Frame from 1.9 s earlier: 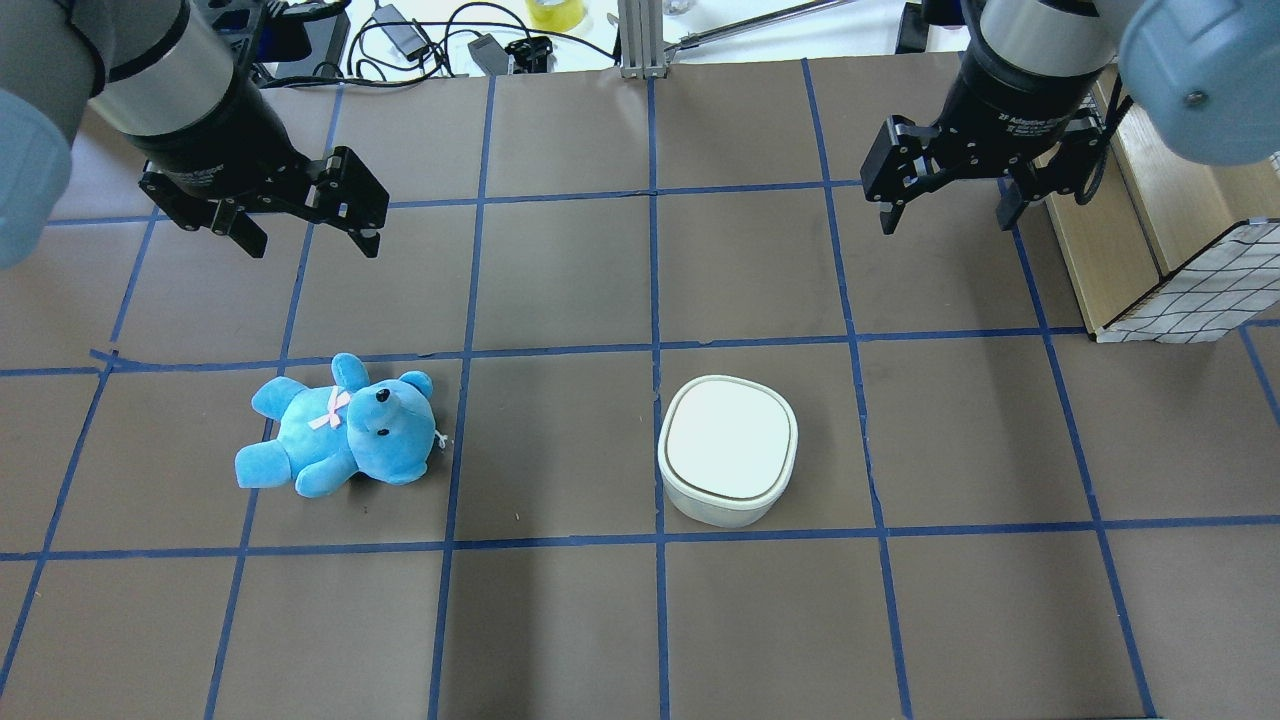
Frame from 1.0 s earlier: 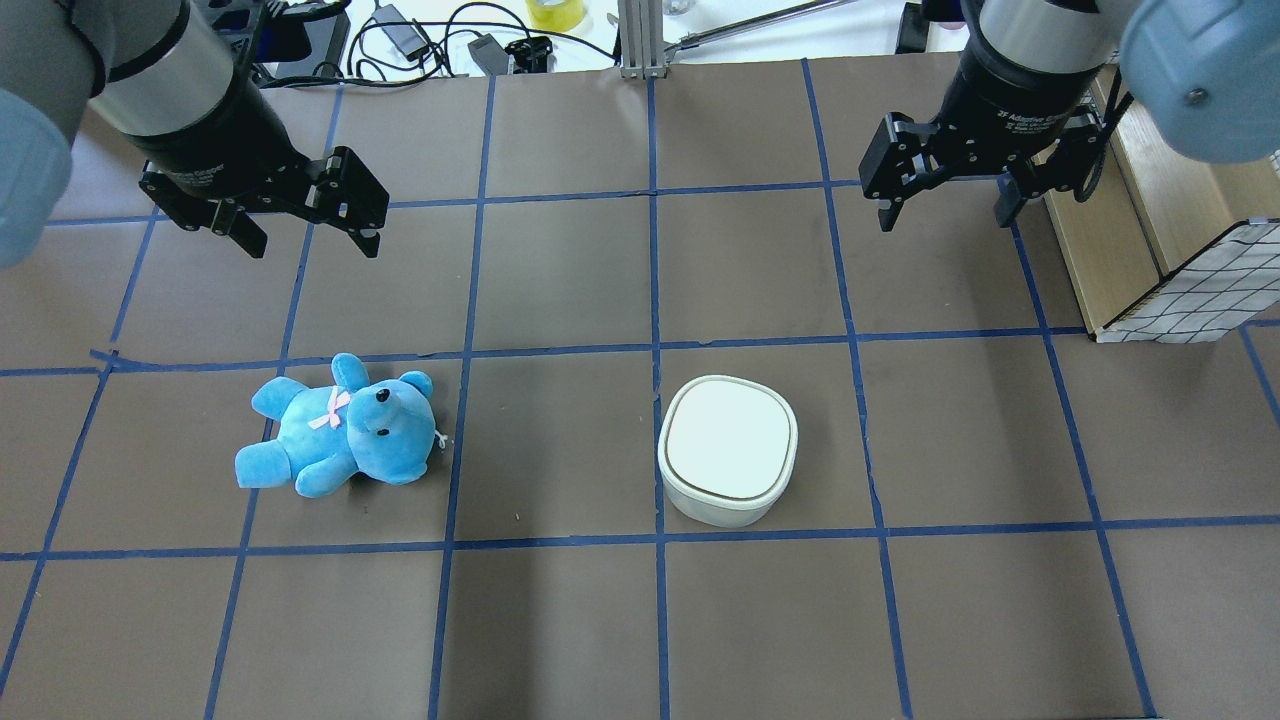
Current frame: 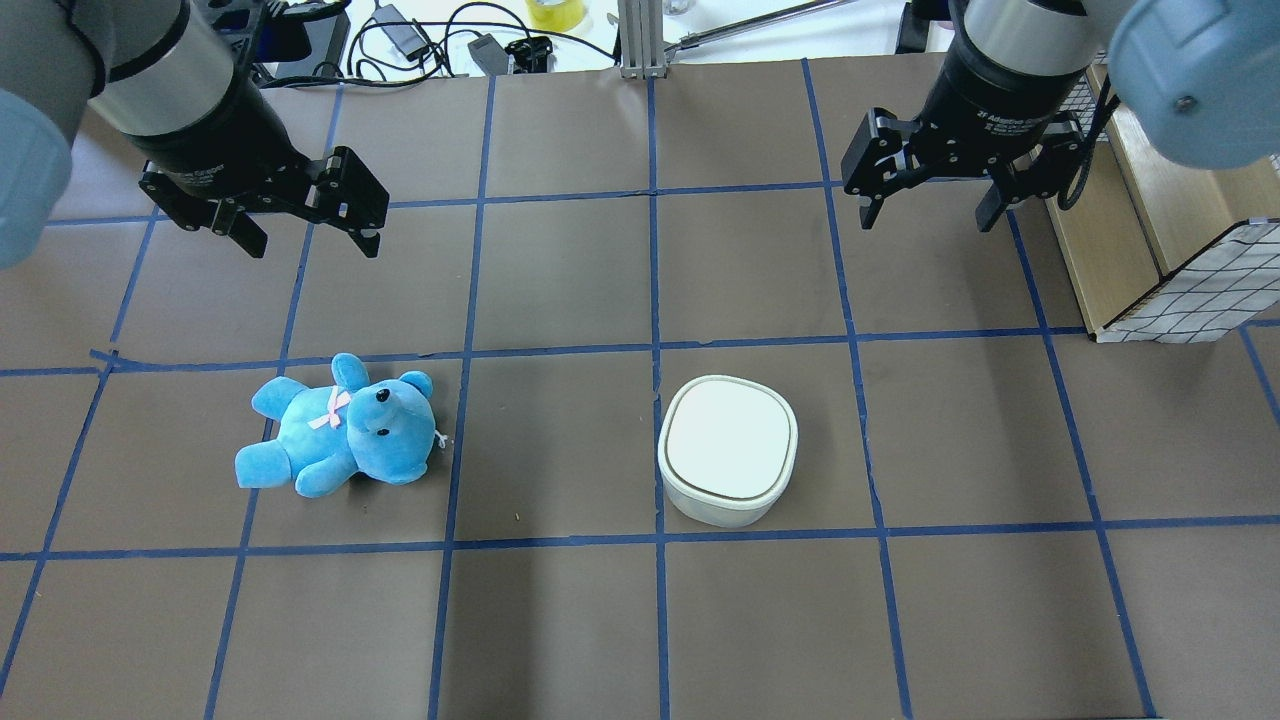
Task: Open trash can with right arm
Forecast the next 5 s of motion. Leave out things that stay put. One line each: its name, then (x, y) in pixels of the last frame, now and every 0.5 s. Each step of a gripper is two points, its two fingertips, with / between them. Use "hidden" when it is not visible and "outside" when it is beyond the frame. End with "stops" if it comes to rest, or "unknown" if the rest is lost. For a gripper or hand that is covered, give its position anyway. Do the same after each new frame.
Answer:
robot's right gripper: (871, 219)/(978, 222) (862, 220)/(969, 223) (768, 245)/(872, 250) (727, 308)/(771, 311) (750, 376)/(750, 376) (746, 420)/(746, 420) (761, 430)/(761, 430) (766, 441)/(766, 441) (756, 445)/(756, 445) (757, 422)/(757, 422) (758, 382)/(758, 382)

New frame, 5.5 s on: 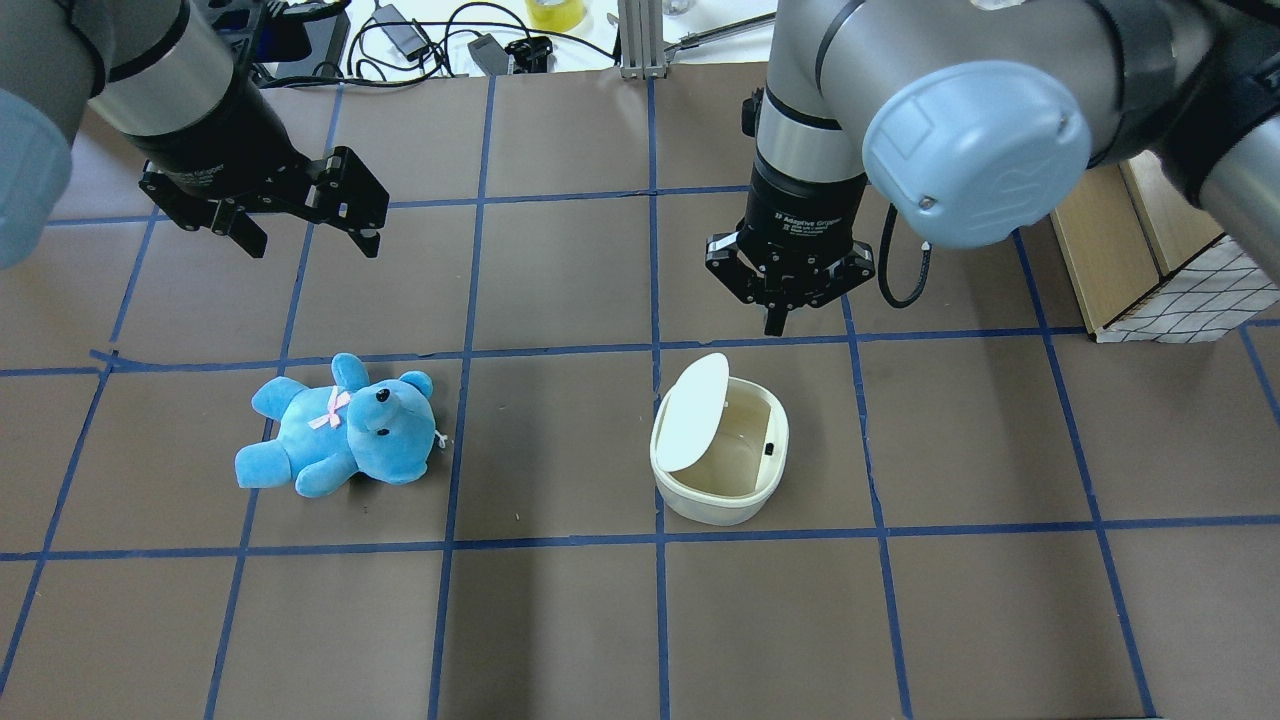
robot's right gripper: (774, 328)/(775, 328) (816, 266)/(863, 263) (859, 225)/(950, 211) (879, 180)/(977, 163) (901, 179)/(1004, 171) (905, 186)/(1010, 186) (902, 199)/(1008, 200) (916, 185)/(1025, 184) (916, 192)/(1025, 191) (908, 202)/(1018, 206) (892, 202)/(1001, 208)

